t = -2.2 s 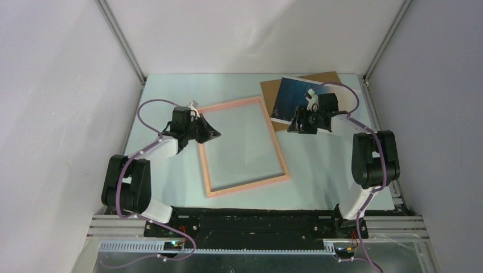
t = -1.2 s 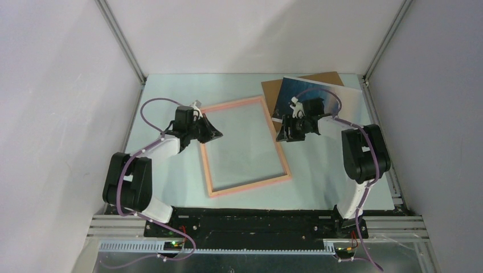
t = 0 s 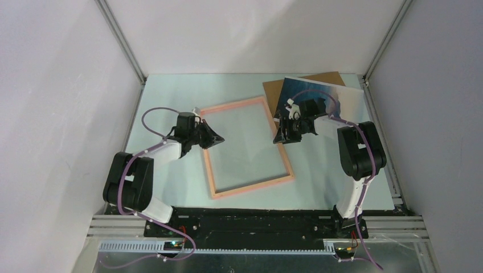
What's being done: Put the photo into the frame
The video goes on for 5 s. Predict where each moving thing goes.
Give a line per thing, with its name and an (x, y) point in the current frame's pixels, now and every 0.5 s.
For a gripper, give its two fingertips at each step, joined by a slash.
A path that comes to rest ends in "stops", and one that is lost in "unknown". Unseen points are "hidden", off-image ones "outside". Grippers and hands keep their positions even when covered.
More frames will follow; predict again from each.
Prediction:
robot's left gripper: (223, 140)/(223, 140) (224, 140)/(224, 140) (225, 140)/(225, 140) (227, 138)/(227, 138) (230, 135)/(230, 135) (231, 132)/(231, 132) (232, 130)/(232, 130) (232, 130)/(232, 130) (232, 129)/(232, 129) (232, 130)/(232, 130) (229, 136)/(230, 135)

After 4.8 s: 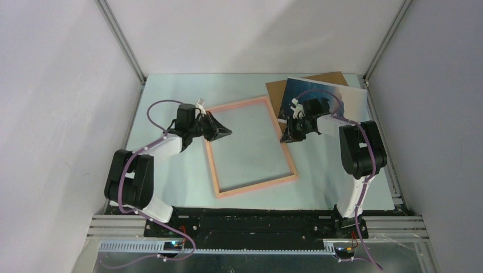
robot's left gripper: (231, 132)/(231, 132) (227, 138)/(229, 136) (228, 140)/(228, 140) (227, 141)/(229, 140) (222, 144)/(233, 138) (220, 146)/(235, 138) (215, 144)/(231, 137) (211, 142)/(228, 135) (206, 139)/(223, 132) (200, 140)/(218, 135) (201, 139)/(214, 135)

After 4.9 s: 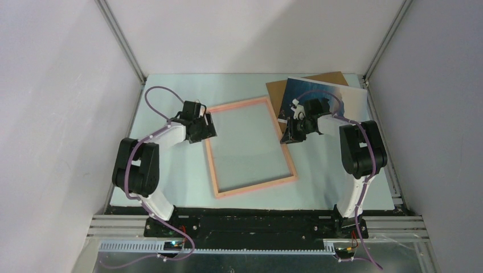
pink wooden picture frame: (245, 144) (244, 146) (242, 146) (237, 143) (232, 140) (229, 139) stops
robot's left gripper: (201, 139)/(215, 135) (204, 140)/(210, 137) (203, 138)/(205, 138) (198, 132)/(200, 132) (193, 130)/(194, 129) (192, 128)/(194, 127) (186, 126)/(199, 124) (181, 121)/(200, 118) (188, 114)/(208, 114) (195, 117)/(214, 118) (197, 115)/(216, 116)
robot's right gripper: (281, 142)/(284, 142) (280, 143)/(283, 144) (278, 144)/(283, 145) (273, 146)/(280, 147) (268, 149)/(275, 150) (262, 153)/(269, 154) (262, 154)/(269, 154) (294, 129)/(308, 129) (322, 119)/(338, 115) (330, 114)/(345, 111) (334, 124)/(348, 121)

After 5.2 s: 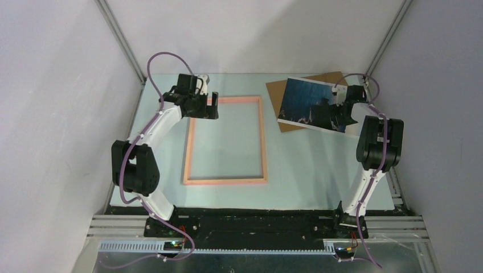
robot's left gripper: (198, 115)/(217, 117) (202, 116)/(221, 119) (216, 116)/(235, 122) (249, 103)/(266, 110) (274, 111)/(290, 115) (278, 114)/(295, 115) (281, 116)/(297, 115) stops
robot's right gripper: (334, 127)/(348, 123) (332, 136)/(346, 132) (328, 138)/(341, 132) (338, 135)/(353, 133) (354, 129)/(367, 134) (354, 128)/(366, 135) stops

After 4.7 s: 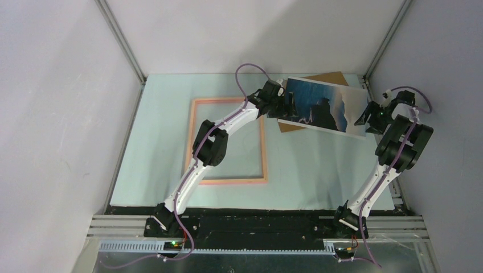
robot's right gripper: (356, 124)/(366, 131) (357, 125)/(367, 132) (357, 125)/(367, 132) (354, 124)/(363, 130) (349, 121)/(356, 128) (348, 120)/(352, 128) (355, 118)/(363, 126) (363, 126)/(373, 133) (362, 131)/(372, 138) (360, 127)/(369, 134) (358, 124)/(366, 131)

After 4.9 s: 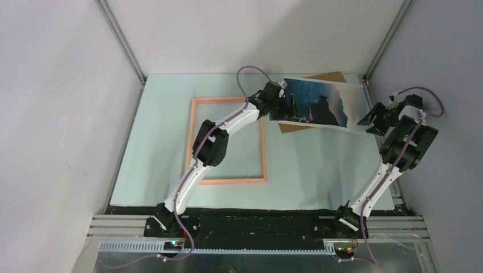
landscape photo: (322, 103) (322, 103) (322, 103) (320, 103) (319, 105) (322, 107) (318, 109) (325, 98) (325, 101) (301, 116) (278, 129)
robot's left gripper: (284, 120)/(299, 118) (284, 120)/(300, 118) (285, 120)/(300, 118) (284, 121)/(300, 118) (281, 121)/(297, 120) (274, 106)/(291, 110) (262, 100)/(279, 111) (256, 98)/(273, 112) (258, 92)/(273, 110) (249, 89)/(263, 108) (247, 97)/(256, 117)
robot's right gripper: (358, 124)/(366, 131) (355, 122)/(361, 130) (355, 121)/(360, 129) (356, 122)/(356, 123) (353, 122)/(353, 122) (356, 114)/(356, 114) (347, 108)/(347, 108) (345, 98)/(345, 98) (333, 107)/(333, 107) (311, 133)/(311, 133) (314, 140)/(314, 140)

